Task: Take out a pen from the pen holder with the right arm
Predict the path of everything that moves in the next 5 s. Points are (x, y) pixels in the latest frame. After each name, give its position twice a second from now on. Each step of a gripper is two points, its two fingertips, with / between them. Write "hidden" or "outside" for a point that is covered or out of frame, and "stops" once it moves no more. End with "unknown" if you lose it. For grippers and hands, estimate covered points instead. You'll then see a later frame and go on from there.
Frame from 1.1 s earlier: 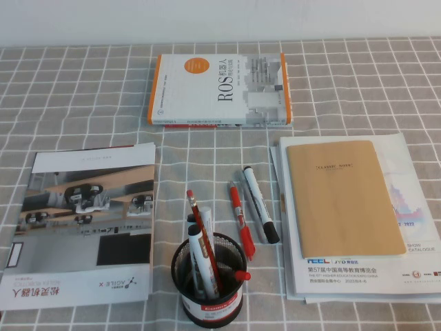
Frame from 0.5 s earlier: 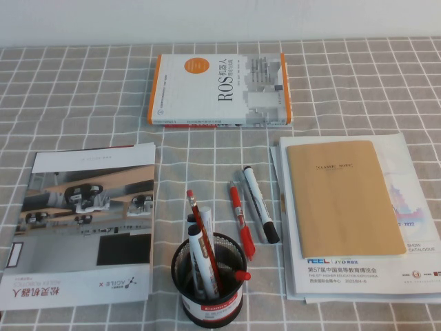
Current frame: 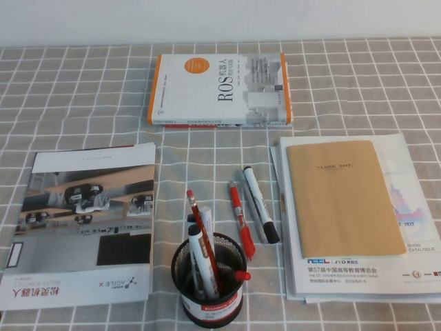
black robot gripper: outside outside outside outside (357, 231)/(356, 218) (232, 210)/(232, 198) (193, 190)/(195, 173) (177, 200)/(209, 168) (175, 198)/(205, 170) (173, 196)/(201, 173) (175, 194)/(197, 176)

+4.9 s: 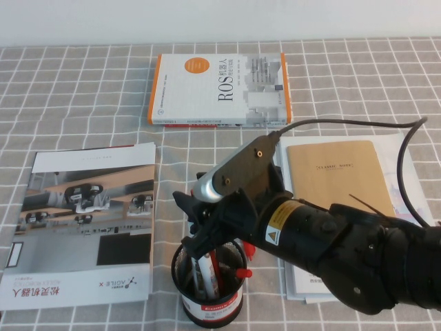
red pencil with eraser: (210, 246) (215, 245) (218, 236) (224, 210) (257, 178) (288, 191) (257, 199) (260, 211) (253, 212) (249, 217) (249, 217)
black robot gripper: (174, 194)/(198, 174) (179, 194)/(195, 181) (180, 181)/(187, 176) (188, 145)/(195, 137) (214, 106)/(222, 95) (251, 125)/(258, 114) (233, 137)/(238, 127) (231, 157)/(236, 149) (223, 161)/(229, 154) (219, 160)/(225, 137) (225, 135)/(233, 112)

